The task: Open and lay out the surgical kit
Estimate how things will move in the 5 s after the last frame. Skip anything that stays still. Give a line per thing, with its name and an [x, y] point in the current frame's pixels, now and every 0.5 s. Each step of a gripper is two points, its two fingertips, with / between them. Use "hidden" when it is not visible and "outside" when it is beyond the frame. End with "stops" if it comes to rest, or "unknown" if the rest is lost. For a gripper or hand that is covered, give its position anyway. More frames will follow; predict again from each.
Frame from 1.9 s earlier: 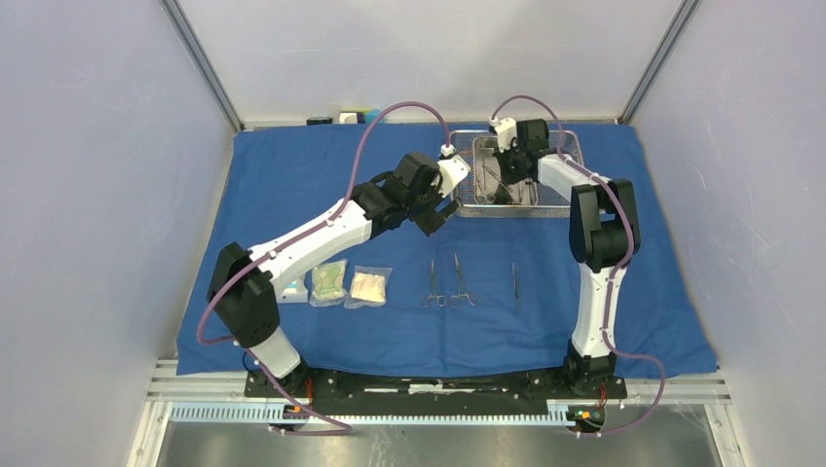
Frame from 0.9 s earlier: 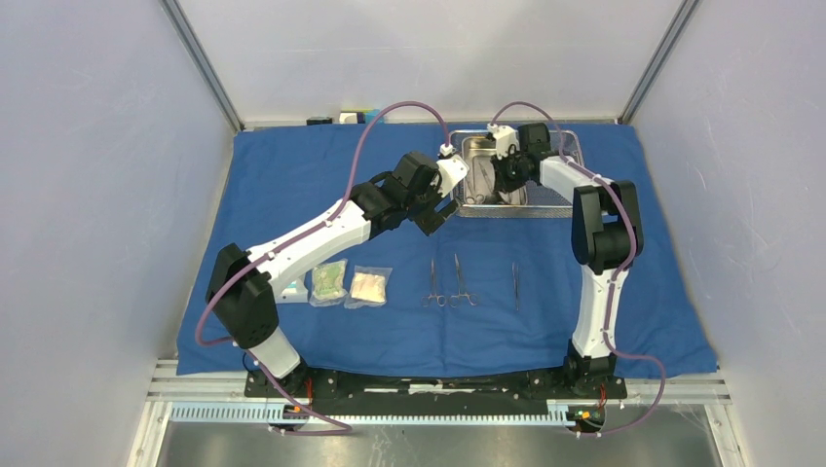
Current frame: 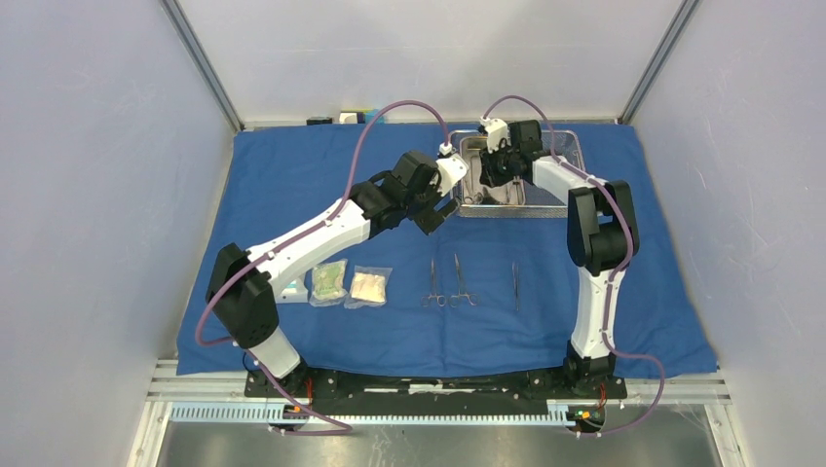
robot's left gripper: [410, 187]/[436, 215] [433, 167]/[461, 189] [441, 160]/[470, 173] [437, 172]/[460, 180] [443, 173]/[458, 177] [431, 170]/[450, 174] [426, 167]/[453, 174] [426, 157]/[454, 165] [424, 155]/[452, 164] stops
robot's right gripper: [481, 181]/[486, 178] [487, 179]/[489, 177] [487, 183]/[490, 182] [496, 169]/[499, 168] [503, 169]/[507, 167] [502, 160]/[511, 155] [494, 167]/[506, 159] [499, 167]/[511, 159] [498, 165]/[513, 157] [494, 165]/[509, 159] [497, 164]/[502, 162]

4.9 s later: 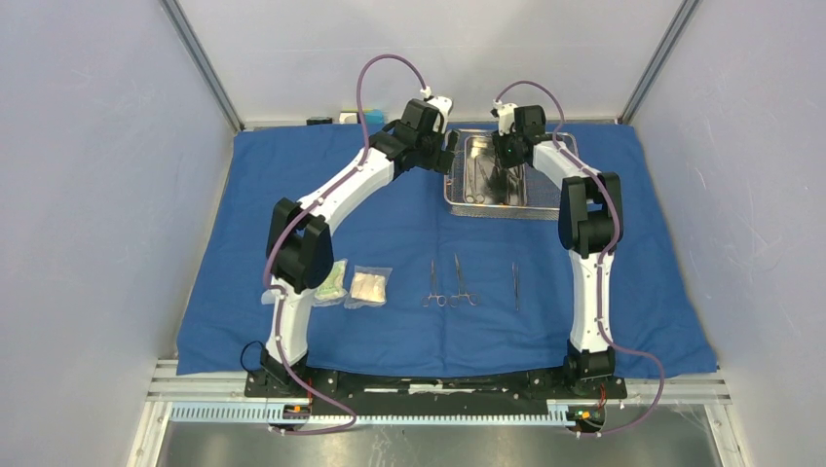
robot's left gripper: [420, 154]/[449, 163] [419, 154]/[447, 164] [436, 148]/[462, 161] [456, 144]/[474, 148] [480, 150]/[487, 150] [492, 155]/[497, 155] [490, 156]/[496, 156] [470, 147]/[477, 146] [495, 160]/[500, 161] [495, 161]/[495, 161] [470, 168]/[470, 168]
robot's right gripper: [496, 164]/[502, 162] [491, 165]/[492, 165] [484, 133]/[484, 133] [481, 133]/[481, 133] [485, 128]/[485, 128] stops

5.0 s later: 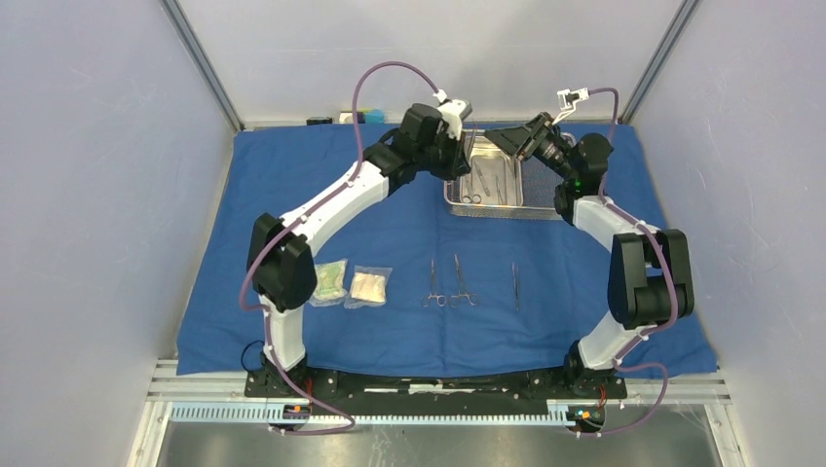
metal tweezers: [471, 146] hidden hidden hidden hidden [462, 159] [459, 159] [457, 160] hidden hidden hidden
robot's left gripper: [470, 170]/[470, 170] [467, 179]/[467, 179] [459, 177]/[459, 177] [457, 175]/[460, 177] [432, 155]/[455, 170] [459, 172]/[466, 180] [464, 179]/[466, 181] [459, 176]/[459, 176] [456, 181]/[456, 181] [449, 179]/[449, 179] [447, 178]/[447, 178]
robot's right gripper: [484, 133]/[489, 131] [475, 141]/[484, 139] [468, 146]/[476, 144] [466, 151]/[466, 151] [467, 148]/[467, 148] [463, 150]/[463, 150] [463, 151]/[463, 151] [460, 156]/[465, 151] [460, 156]/[467, 153] [461, 154]/[466, 153] [458, 159]/[462, 159]

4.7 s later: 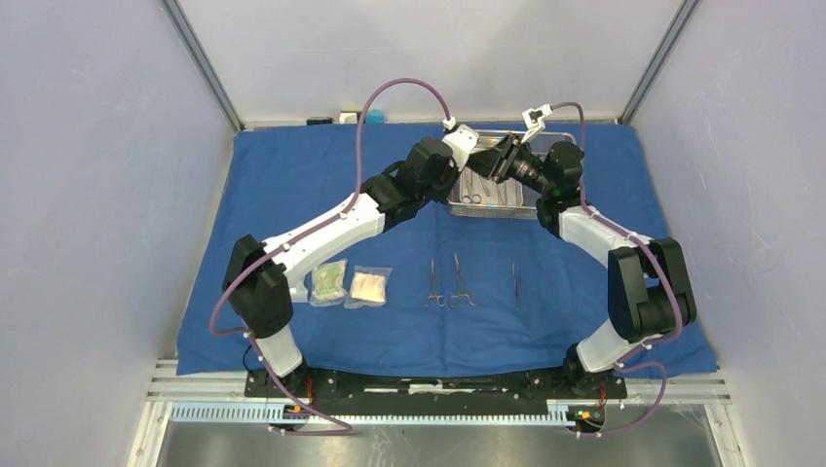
robot's left gripper: [448, 178]/[448, 178] [447, 179]/[447, 179] [448, 179]/[448, 179] [448, 179]/[448, 179] [440, 173]/[462, 189] [431, 165]/[455, 182] [421, 162]/[447, 179] stops
robot's right gripper: [460, 159]/[464, 158] [458, 158]/[462, 157] [455, 162]/[457, 162] [455, 160]/[457, 160] [467, 160]/[468, 160] [511, 185]/[513, 184] [528, 252]/[531, 251] [527, 266]/[531, 264] [521, 251]/[530, 246] stops

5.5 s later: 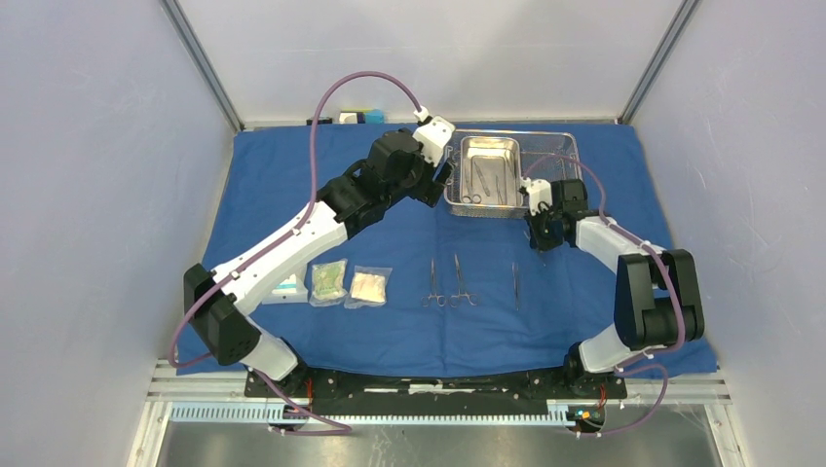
metal tweezers: [541, 250] [536, 244] [523, 236] [509, 227] [491, 219] [472, 213] [469, 214] [455, 206] [440, 207] stops
robot's left gripper: [417, 162]/[445, 181] [417, 164]/[444, 183] [417, 165]/[444, 184] [426, 177]/[450, 196] [438, 191]/[453, 200] [457, 181]/[465, 188] [471, 189]/[472, 190] [461, 183]/[461, 183] [434, 187]/[434, 187] [434, 195]/[434, 195] [434, 195]/[434, 195]
robot's right gripper: [531, 244]/[531, 244] [531, 243]/[531, 243] [533, 244]/[533, 244] [516, 231]/[516, 231] [477, 203]/[477, 203] [470, 202]/[470, 202] [469, 205]/[469, 205] [465, 192]/[471, 185] [445, 216]/[459, 196] [443, 222]/[456, 204] [443, 221]/[453, 206]

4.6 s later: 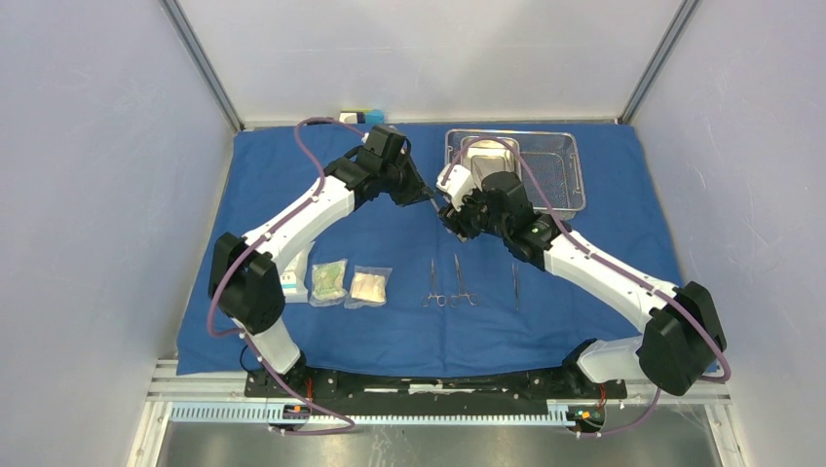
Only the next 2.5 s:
robot's left gripper: [433, 195]/[433, 195] [434, 195]/[434, 195] [438, 195]/[438, 195] [440, 195]/[440, 195] [441, 193]/[442, 193] [431, 198]/[450, 189]
robot's right gripper: [443, 223]/[454, 205] [442, 221]/[453, 206] [439, 223]/[449, 208] [445, 217]/[449, 212] [450, 212]/[452, 210] [473, 216]/[473, 216]

